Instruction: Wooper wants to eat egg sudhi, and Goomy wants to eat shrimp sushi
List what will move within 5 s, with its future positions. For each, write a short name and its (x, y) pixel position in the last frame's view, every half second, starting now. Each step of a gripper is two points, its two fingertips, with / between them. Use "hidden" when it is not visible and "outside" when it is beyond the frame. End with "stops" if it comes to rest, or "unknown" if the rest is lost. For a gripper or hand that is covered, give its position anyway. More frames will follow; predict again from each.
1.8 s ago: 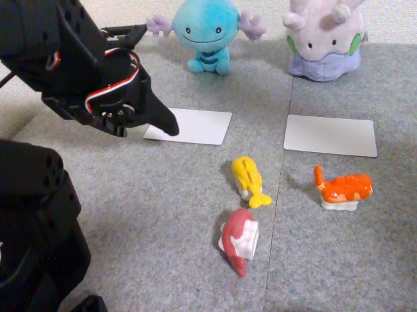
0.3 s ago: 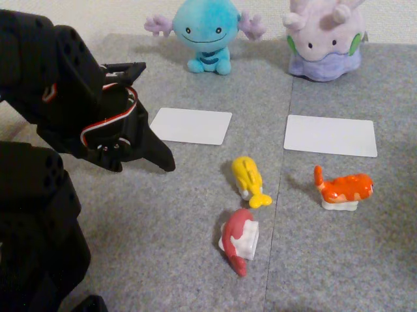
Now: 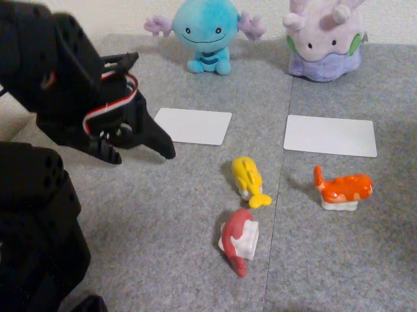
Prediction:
yellow egg sushi figure: (249, 181) (249, 181) (249, 181) (249, 181) (248, 181) (237, 166) (211, 128) (186, 90) (176, 85) (190, 121) (193, 120)
gripper: (126, 168)/(158, 164) (133, 90)/(169, 80) (216, 135)/(253, 129) (219, 173)/(253, 171) (225, 194)/(255, 193) (231, 189)/(233, 189) (220, 175)/(222, 175) (175, 70)/(177, 69) (178, 84)/(179, 84) (191, 125)/(192, 125) (192, 129)/(230, 130)

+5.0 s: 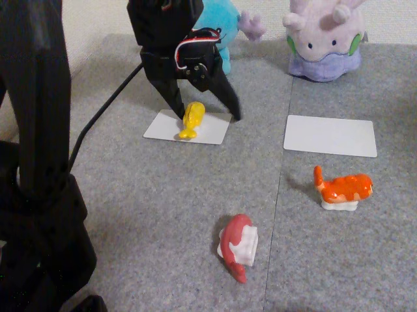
orange shrimp sushi figure: (343, 190) (343, 190) (343, 190) (343, 190) (343, 190) (342, 190) (342, 190) (341, 188) (359, 180) (375, 178) (378, 181)
gripper: (192, 129)/(230, 130) (184, 48)/(244, 45) outside outside (315, 144)/(394, 177) (334, 182)/(378, 216) (334, 181)/(373, 216) (325, 179)/(345, 197) (333, 190)/(335, 193) (332, 191)/(332, 191) (331, 179)/(353, 187)

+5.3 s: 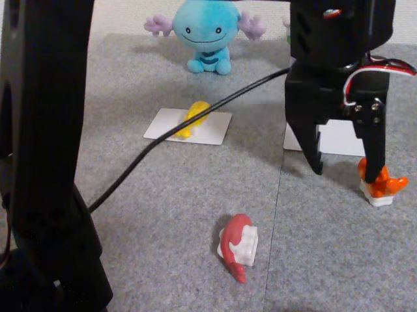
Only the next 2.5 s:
orange shrimp sushi figure: (380, 183) (411, 186) (416, 187) stops
gripper: (324, 177)/(349, 181) (327, 174)/(351, 173) (372, 134)/(400, 132) (400, 160)/outside (402, 172)/outside (398, 182)/outside

